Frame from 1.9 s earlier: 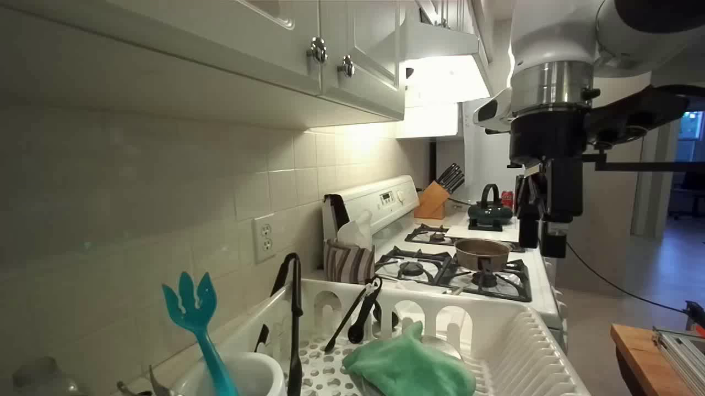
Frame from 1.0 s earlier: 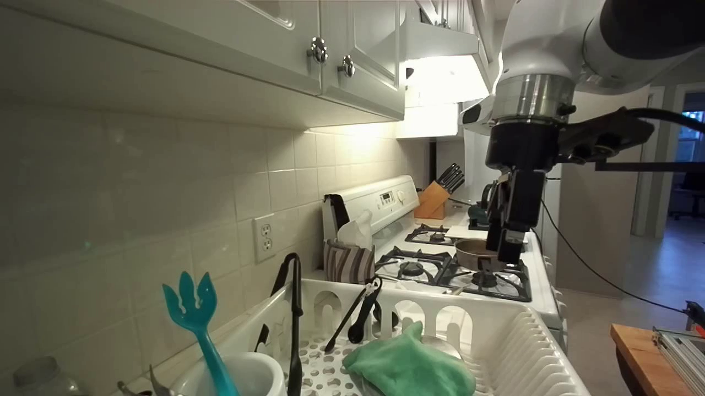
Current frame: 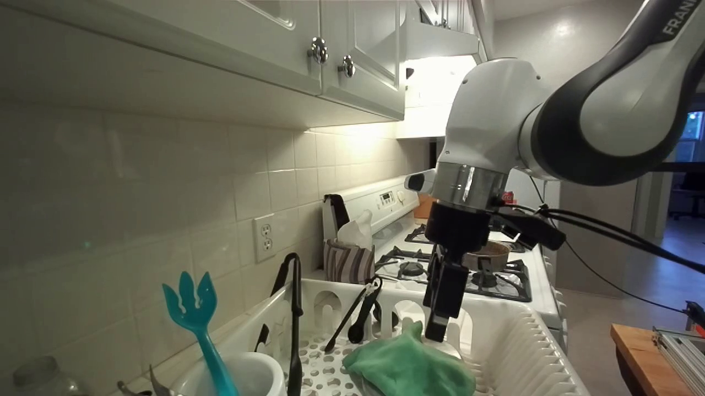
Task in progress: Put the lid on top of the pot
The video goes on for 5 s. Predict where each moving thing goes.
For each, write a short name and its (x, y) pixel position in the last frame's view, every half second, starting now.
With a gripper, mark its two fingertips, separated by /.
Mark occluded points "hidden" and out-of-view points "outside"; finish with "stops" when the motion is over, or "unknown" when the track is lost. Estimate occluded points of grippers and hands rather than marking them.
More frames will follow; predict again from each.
round metal pot lid: (411, 370) (411, 370) (410, 371) (410, 374) (408, 375) (399, 368) (409, 330) (425, 285) (438, 248) (454, 231) (461, 230)
green cloth: (409, 366) (409, 366) (409, 367) (409, 368) (407, 368) (399, 356) (410, 317) (426, 271) (440, 237) (454, 222) (460, 221)
gripper: (430, 307)/(433, 337) (412, 325)/(412, 358) (410, 336)/(407, 367) (410, 353)/(408, 367) (408, 353)/(406, 362) (398, 341)/(396, 350) (399, 310)/(396, 316) (424, 260)/(421, 262) (442, 232)/(437, 232) (457, 220)/(451, 220) (465, 219)/(458, 219)

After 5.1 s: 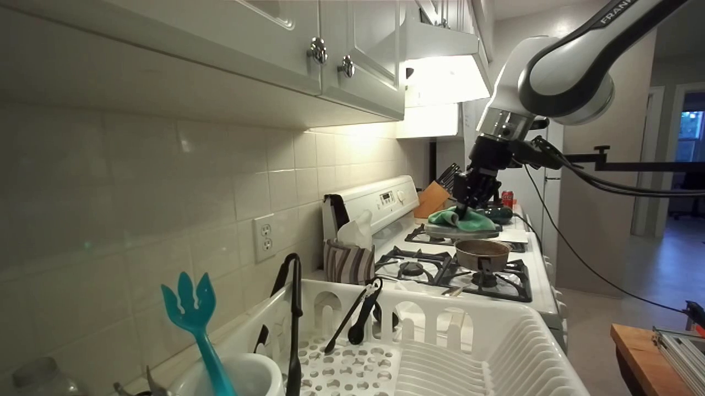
round metal pot lid: (462, 230) (457, 227) (457, 225) (464, 225) (474, 230) (482, 230) (482, 235) (483, 239) (481, 243) stops
green cloth: (460, 221) (456, 219) (455, 219) (459, 219) (468, 222) (474, 223) (475, 228) (476, 231) (474, 235) (475, 236) (480, 238)
gripper: (465, 219)/(458, 219) (462, 217)/(455, 217) (462, 217)/(453, 216) (468, 217)/(460, 216) (479, 222)/(471, 221) (486, 224)/(478, 222) (485, 231)/(476, 229) (488, 229)/(479, 227) (485, 233)/(477, 231) stops

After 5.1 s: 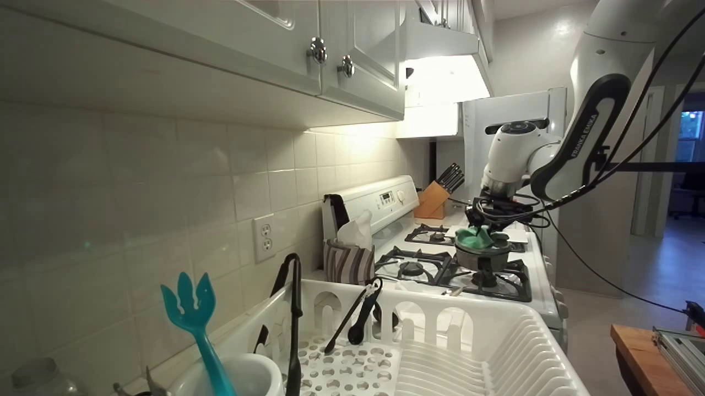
gripper: (487, 236)/(479, 234) (489, 238)/(480, 237) (491, 239)/(477, 236) (497, 238)/(469, 233) (494, 236)/(464, 230) (489, 231)/(459, 226) (488, 224)/(459, 223) (489, 221)/(461, 222) (492, 202)/(466, 206) (492, 191)/(468, 195) (490, 186)/(468, 190)

